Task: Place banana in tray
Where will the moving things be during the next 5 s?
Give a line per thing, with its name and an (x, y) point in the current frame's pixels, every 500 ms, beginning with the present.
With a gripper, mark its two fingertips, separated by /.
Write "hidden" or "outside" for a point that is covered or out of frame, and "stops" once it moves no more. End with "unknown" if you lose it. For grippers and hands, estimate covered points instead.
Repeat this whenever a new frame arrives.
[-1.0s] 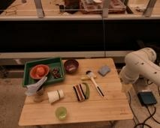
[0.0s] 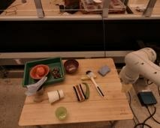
robot's right gripper: (124, 91)/(120, 76) (124, 91)/(120, 76) (124, 91)/(120, 76) (123, 91)/(119, 76) (112, 80)/(109, 67) (100, 74)/(98, 61) (99, 76)/(96, 63) (91, 81)/(87, 69) (87, 80)/(83, 69) (86, 81)/(82, 70) (85, 83)/(81, 73)

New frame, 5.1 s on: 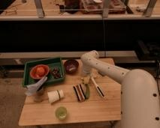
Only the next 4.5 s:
yellow banana: (88, 78) (89, 78) (91, 78) (90, 73) (84, 66) (73, 65) (64, 66) (58, 68) (55, 73) (53, 76)
white and black dish brush: (95, 83) (96, 83) (97, 82) (96, 80) (95, 78) (96, 79) stops
green cucumber: (87, 90) (90, 81) (116, 87) (116, 86) (116, 86) (116, 86) (116, 86) hidden hidden hidden
robot's right gripper: (85, 83)/(81, 74) (84, 79)/(84, 78) (86, 79)/(86, 79) (85, 75)/(85, 74) (81, 67)/(80, 66) (69, 65)/(68, 64) (61, 65)/(61, 64) (55, 68)/(54, 67) (51, 74)/(50, 73) (50, 79)/(47, 75)

